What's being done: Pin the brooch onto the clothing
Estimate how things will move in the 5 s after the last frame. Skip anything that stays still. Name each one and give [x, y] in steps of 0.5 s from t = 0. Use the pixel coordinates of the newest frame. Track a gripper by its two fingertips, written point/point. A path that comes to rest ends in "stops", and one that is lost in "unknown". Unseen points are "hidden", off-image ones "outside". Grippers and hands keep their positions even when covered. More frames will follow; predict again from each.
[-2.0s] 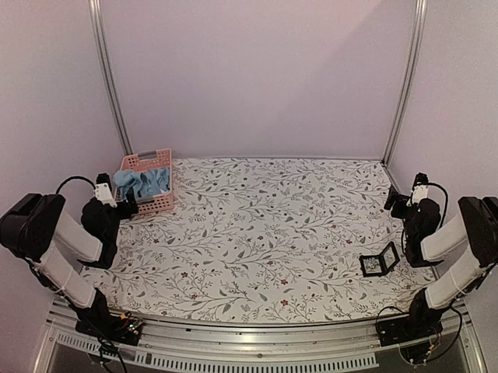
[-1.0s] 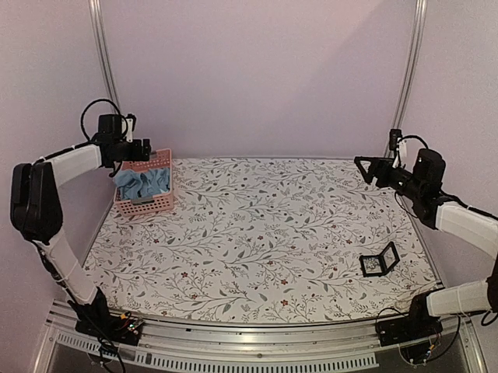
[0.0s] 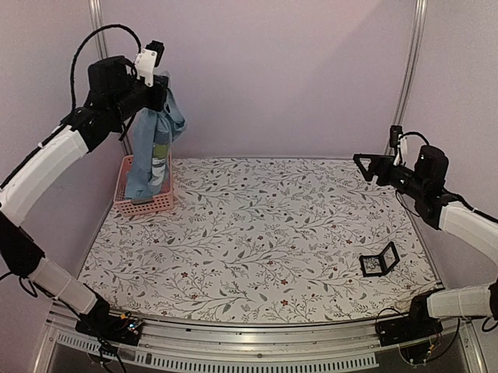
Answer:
light blue T-shirt: [154, 142] [214, 172] [216, 166] [218, 169] [201, 165] [203, 191] [263, 218] [272, 219] stops
robot's left gripper: [164, 81]/[164, 81] [225, 76]/[225, 76] [235, 80]/[235, 80] [231, 82]/[231, 82] [188, 53]/[188, 53] [198, 50]/[198, 50] [249, 111]/[264, 122] [221, 173]/[242, 184] [233, 242]/[251, 254] [223, 269]/[246, 280] [242, 273]/[242, 273]
robot's right gripper: [354, 157]/[370, 158] [333, 157]/[347, 154] [276, 220]/[288, 200] [243, 188]/[249, 179] [222, 175]/[222, 175] [236, 161]/[236, 161] [306, 188]/[306, 188] [329, 189]/[341, 193] [324, 220]/[337, 221] [315, 231]/[329, 231] [319, 227]/[320, 227]

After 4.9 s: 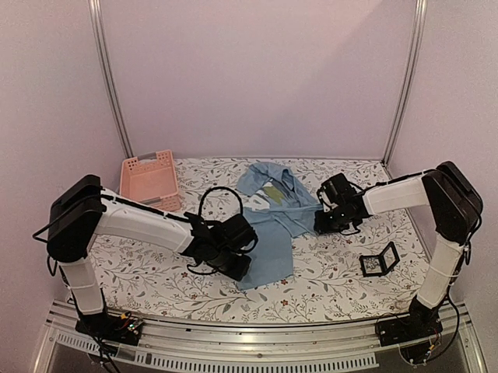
light blue T-shirt: [272, 219] [267, 211] [253, 188] [262, 180] [270, 103] [285, 175] [274, 198] [267, 212] stops
robot's left gripper: [236, 270]/[246, 274] [214, 232]/[214, 232] [160, 145]/[160, 145] [168, 112]/[168, 112] [169, 48]/[169, 48] [198, 181]/[198, 181] [181, 245]/[181, 245] [181, 241]/[190, 257] [171, 219]/[182, 226] [172, 224]/[184, 231] [168, 231]/[181, 238]
robot's right gripper: [315, 228]/[323, 227] [329, 192]/[329, 192] [368, 103]/[368, 103] [344, 92]/[344, 92] [373, 30]/[373, 30] [357, 167]/[357, 167] [352, 224]/[352, 224] [354, 211]/[366, 217] [305, 256]/[311, 252] [313, 274]/[322, 269] [313, 270]/[313, 270]

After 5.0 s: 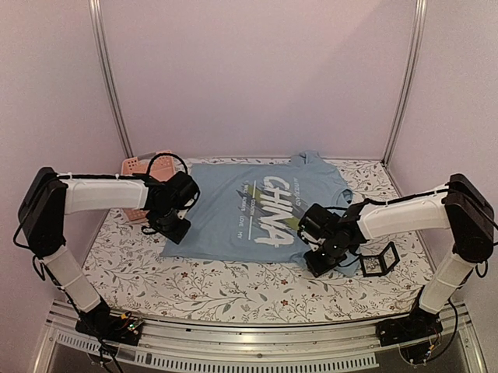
light blue T-shirt: [265, 213] [265, 224] [265, 224] [265, 224] [265, 224] [265, 224] [262, 219] [262, 218] [263, 220] [267, 226] [268, 227]
robot's left gripper: [168, 231]/[181, 238] [166, 232]/[178, 239] [170, 231]/[182, 239] [270, 262]/[274, 283] [282, 295]/[281, 312] [280, 297]/[280, 297] [274, 269]/[274, 269] [277, 271]/[277, 271] [275, 280]/[275, 280] [277, 292]/[277, 292] [275, 292]/[275, 292]
robot's right gripper: [313, 270]/[313, 270] [289, 299]/[289, 299] [273, 288]/[284, 278] [342, 247]/[357, 248] [344, 255]/[355, 256] [347, 257]/[347, 257] [335, 213]/[335, 213] [331, 221]/[343, 219] [319, 280]/[320, 280] [329, 314]/[329, 314] [312, 323]/[320, 320]

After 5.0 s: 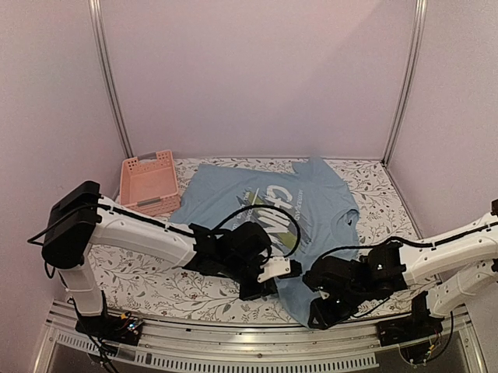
robot's left gripper: [276, 292]/[276, 292] [273, 290]/[273, 290] [267, 277]/[268, 285] [268, 272]/[270, 284] [265, 281]/[268, 289] [262, 287]/[264, 293] [267, 291]/[269, 294] [263, 295]/[263, 295] [254, 300]/[254, 300] [241, 287]/[245, 302] [197, 228]/[209, 234]
robot's right gripper: [310, 325]/[318, 321] [306, 323]/[306, 323] [320, 291]/[320, 291] [322, 294]/[322, 294] [321, 293]/[321, 293] [322, 292]/[322, 292] [322, 292]/[322, 292] [317, 297]/[317, 297] [318, 323]/[318, 323] [308, 290]/[323, 287] [331, 210]/[336, 210]

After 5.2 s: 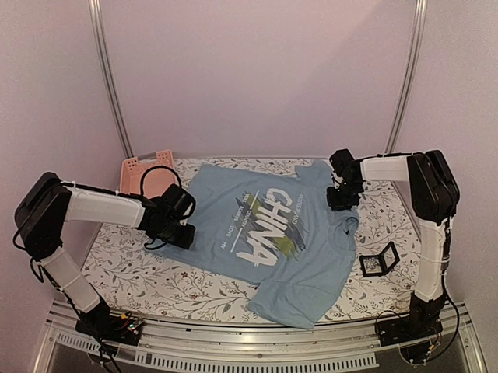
robot's left gripper: [180, 237]/[192, 241] [183, 240]/[194, 243] [185, 233]/[197, 236] [157, 237]/[178, 235] [148, 247]/[165, 241] [156, 251]/[156, 251] [142, 259]/[142, 259] [136, 264]/[138, 263] [138, 235]/[153, 230] [201, 182]/[213, 181] [179, 194]/[190, 194]
robot's right gripper: [334, 208]/[339, 208] [336, 192]/[340, 192] [336, 189]/[341, 188] [328, 213]/[334, 211] [335, 241]/[343, 240] [330, 264]/[334, 263] [330, 297]/[332, 296] [343, 295]/[346, 295] [331, 250]/[337, 250] [336, 230]/[341, 230] [337, 232]/[342, 232]

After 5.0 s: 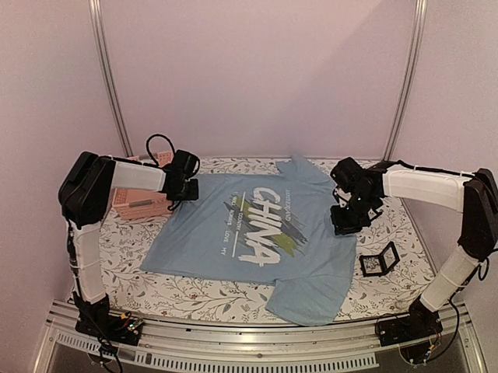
robot's left gripper: [181, 193]/[191, 192] [169, 201]/[180, 200] [185, 197]/[193, 196] [180, 202]/[188, 202] [176, 196]/[185, 196] [193, 180]/[212, 182] stops
robot's right gripper: [337, 232]/[342, 232] [331, 229]/[334, 229] [313, 252]/[313, 252] [319, 253]/[319, 253] [328, 247]/[331, 246] [361, 250]/[371, 250] [367, 259]/[378, 260] [365, 259]/[379, 260] [364, 261]/[376, 262] stops

